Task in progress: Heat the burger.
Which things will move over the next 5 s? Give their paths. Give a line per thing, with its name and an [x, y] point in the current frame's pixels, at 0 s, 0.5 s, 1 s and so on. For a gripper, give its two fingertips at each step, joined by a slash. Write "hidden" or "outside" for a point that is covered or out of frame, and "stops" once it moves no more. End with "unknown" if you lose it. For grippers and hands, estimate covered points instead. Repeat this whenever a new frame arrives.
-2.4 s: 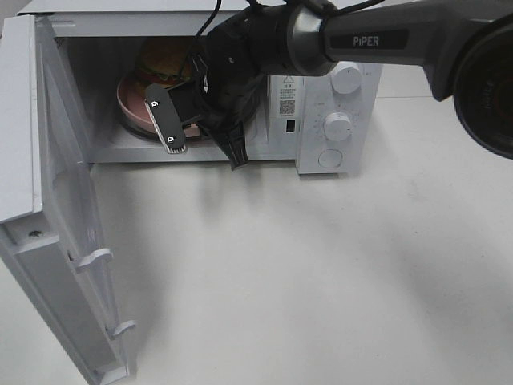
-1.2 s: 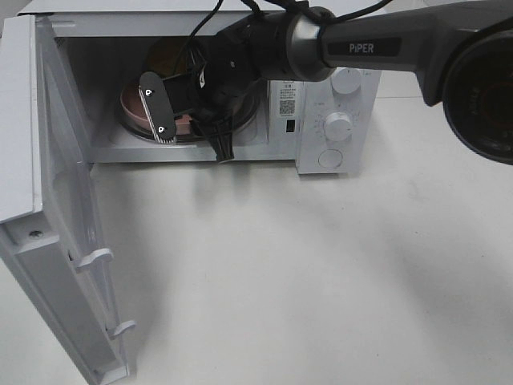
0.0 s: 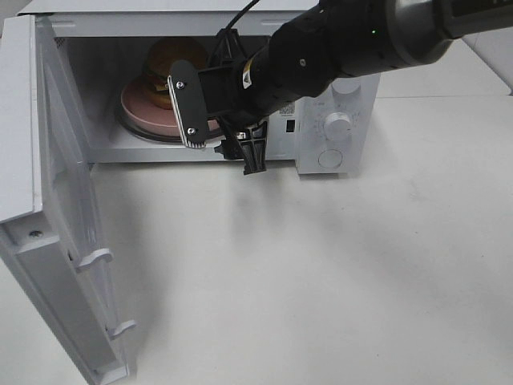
right gripper: [214, 88]/[216, 149] [234, 94]/[232, 160] [289, 120]/[282, 194] [417, 140]/[365, 215] outside outside outside outside outside outside outside

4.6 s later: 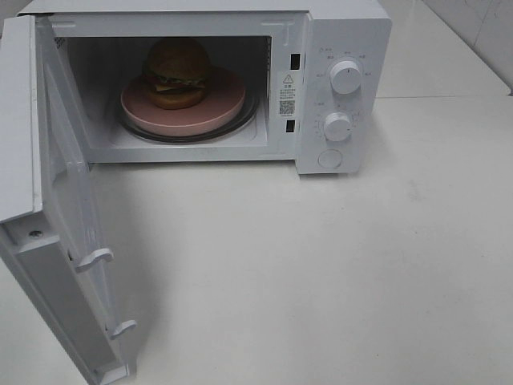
white microwave door: [58, 192] [58, 192] [58, 192] [58, 192] [58, 192] [58, 192] [58, 192] [65, 190] [75, 186] [111, 167] [153, 131]
left gripper: outside outside outside outside outside outside outside outside outside [67, 141]/[70, 151] [124, 122]/[128, 132]

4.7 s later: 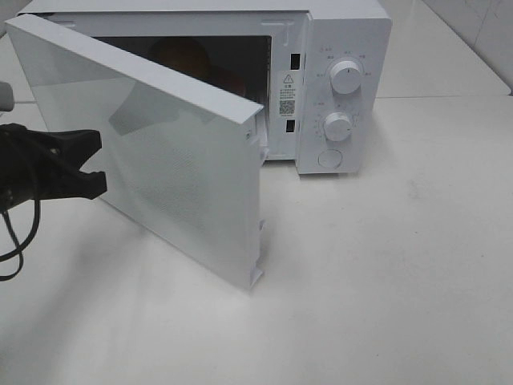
white microwave door: [146, 146] [159, 117] [166, 101] stops
left gripper: [96, 134]/[100, 144] [149, 112]/[152, 121] [189, 96]/[192, 104] [214, 86]/[218, 94] [239, 76]/[243, 84] [257, 101]/[262, 110] [262, 166]/[267, 178] [198, 213]/[200, 229] outside outside outside

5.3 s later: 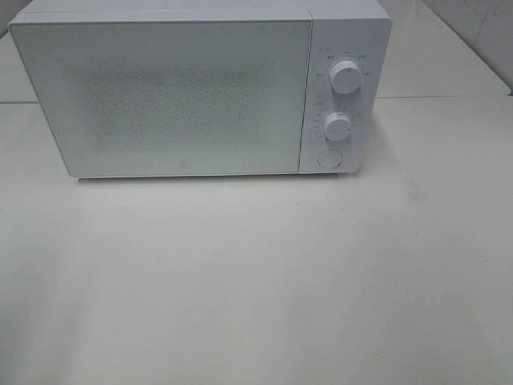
right gripper: outside outside outside outside outside outside outside outside outside [470, 68]/[511, 68] [451, 102]/[506, 101]

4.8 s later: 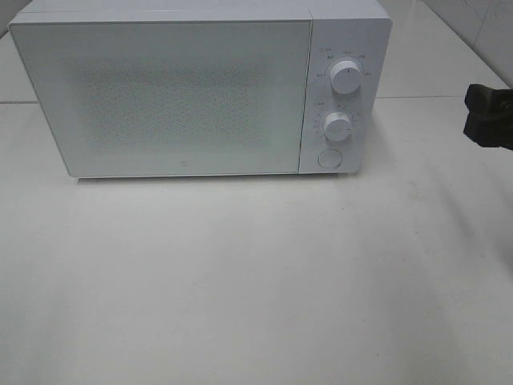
right gripper: [470, 89]/[511, 88] [414, 127]/[493, 125] [358, 136]/[436, 134] [336, 138]/[412, 134] [328, 126]/[397, 124] [319, 119]/[382, 118] [312, 119]/[370, 119] [313, 120]/[361, 120] [320, 123]/[354, 123] [323, 122]/[351, 127] [325, 118]/[350, 132]

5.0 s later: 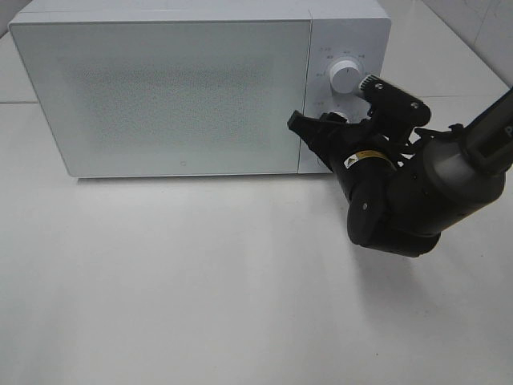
right gripper: [325, 118]/[350, 132] [334, 112]/[339, 140] [338, 112]/[333, 140] [338, 112]/[333, 140] [337, 108]/[326, 156] [325, 105]/[323, 166] [298, 106]/[328, 165] [303, 147]/[336, 169] [329, 214]/[345, 176] [436, 256]/[465, 222] outside

